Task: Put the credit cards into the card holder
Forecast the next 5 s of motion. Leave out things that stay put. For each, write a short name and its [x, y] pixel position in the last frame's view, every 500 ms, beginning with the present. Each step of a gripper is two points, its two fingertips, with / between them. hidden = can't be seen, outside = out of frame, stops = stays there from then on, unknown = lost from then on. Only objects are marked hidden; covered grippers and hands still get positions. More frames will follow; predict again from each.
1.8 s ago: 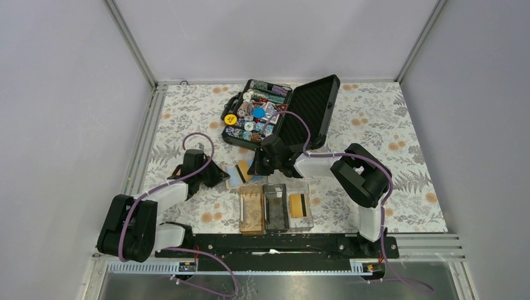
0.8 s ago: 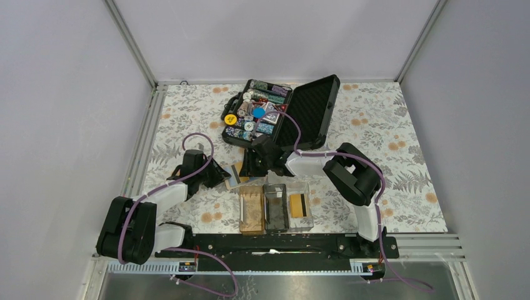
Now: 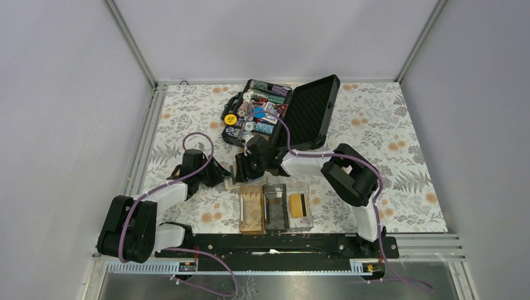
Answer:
robot's left gripper: [227, 177]/[231, 174] [227, 178]/[231, 175] [221, 177]/[230, 171] [209, 172]/[227, 160] [193, 152]/[215, 145] [190, 155]/[213, 148] stops
robot's right gripper: [236, 180]/[244, 177] [232, 182]/[240, 178] [234, 176]/[249, 167] [253, 174]/[273, 168] [258, 204]/[278, 202] [250, 209]/[269, 207] [248, 210]/[266, 209] stops

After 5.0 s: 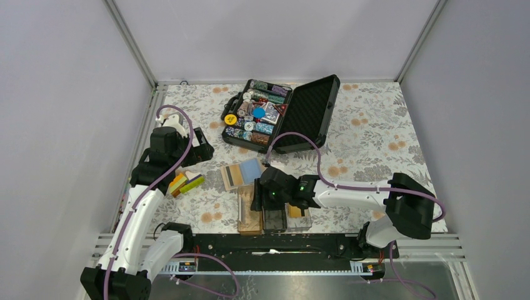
black card: [265, 209] [266, 209] [266, 209] [269, 207] [270, 192] [259, 170] [248, 167] [243, 166] [235, 165] [231, 165] [228, 166]
robot's left gripper: [189, 155]/[212, 148] [189, 155]/[212, 149] [189, 155]/[212, 149] [189, 155]/[212, 149] [195, 155]/[217, 150] [226, 151]/[237, 154] [242, 159]/[243, 162] [244, 161]/[244, 161] [232, 165]/[233, 164] [228, 164]/[229, 164] [226, 164]/[226, 164]
robot's right gripper: [252, 208]/[263, 207] [259, 208]/[263, 208] [264, 208]/[265, 208] [269, 204]/[269, 204] [276, 194]/[276, 194] [261, 171]/[261, 171] [254, 168]/[254, 168] [251, 158]/[257, 155] [267, 159]/[280, 158] [266, 168]/[278, 166] [260, 165]/[271, 163]

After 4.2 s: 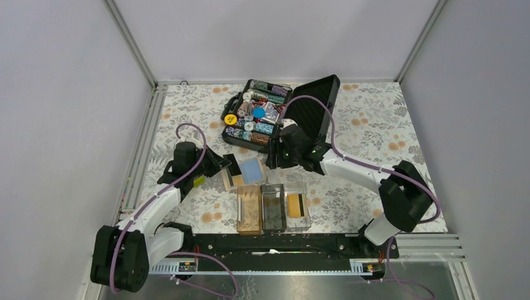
robot's left gripper: [229, 162]/[230, 162] [228, 164]/[228, 164] [224, 165]/[224, 164] [221, 165]/[222, 165] [222, 168]/[223, 167] [224, 171]/[224, 170] [225, 172]/[225, 172] [227, 170]/[227, 170] stops
robot's right gripper: [267, 163]/[279, 162] [262, 168]/[275, 166] [260, 164]/[269, 163] [255, 171]/[261, 170] [250, 173]/[255, 173] stops

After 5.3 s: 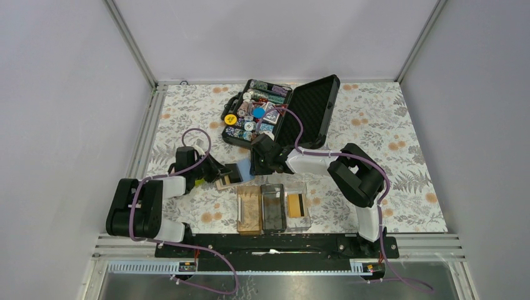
tan card holder with blue sleeves: [235, 173] [230, 174] [227, 176] [225, 178] [222, 179] [222, 179] [224, 179] [225, 178] stops
gold card with black stripe: [227, 176] [221, 177] [218, 178] [215, 180] [213, 181] [213, 181] [215, 181] [217, 180] stops
robot's left gripper: [231, 171]/[231, 171] [225, 173]/[232, 167] [220, 175]/[234, 167] [223, 175]/[240, 167] [214, 180]/[234, 171] [216, 180]/[234, 172] [218, 181]/[235, 173] [224, 178]/[239, 169] [229, 175]/[243, 167] [230, 174]/[244, 164] [216, 171]/[235, 162]

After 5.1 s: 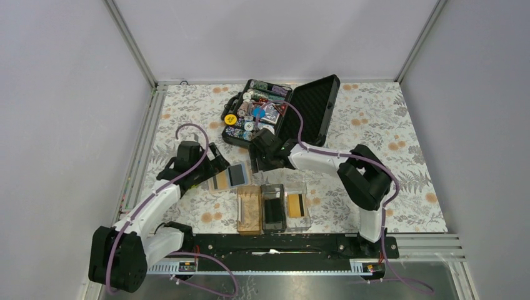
robot's left gripper: [209, 174]/[228, 164] [201, 186]/[215, 176] [205, 185]/[214, 178] [208, 183]/[212, 180] [209, 183]/[212, 180] [209, 182]/[212, 180] [210, 182]/[214, 180] [204, 181]/[213, 175] [197, 176]/[215, 164] [201, 172]/[221, 163] [195, 171]/[217, 164]
robot's right gripper: [253, 169]/[267, 166] [242, 168]/[252, 165] [240, 176]/[246, 175] [239, 175]/[242, 174] [236, 174]/[238, 173] [231, 173]/[233, 172] [220, 175]/[224, 174] [221, 177]/[230, 174] [232, 180]/[247, 175] [233, 210]/[248, 207] [230, 210]/[244, 208]

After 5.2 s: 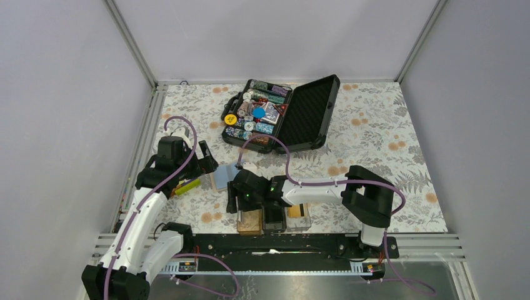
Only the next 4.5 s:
silver card: [239, 208] [237, 209] [235, 210] [239, 210] [245, 196] [244, 161] [236, 166] [231, 168] stops
robot's left gripper: [194, 171]/[217, 164] [193, 171]/[216, 164] [193, 170]/[216, 163] [193, 170]/[216, 163] [193, 171]/[215, 163] [201, 178]/[218, 167] [206, 179]/[218, 171] [207, 179]/[217, 172] [208, 179]/[216, 173] [210, 182]/[215, 178]
robot's right gripper: [228, 210]/[242, 207] [226, 208]/[240, 206] [233, 209]/[236, 208] [239, 209]/[240, 209] [248, 200]/[248, 200] [244, 158]/[244, 158] [237, 161]/[237, 161] [231, 163]/[231, 163] [234, 165]/[234, 165] [235, 166]/[235, 166]

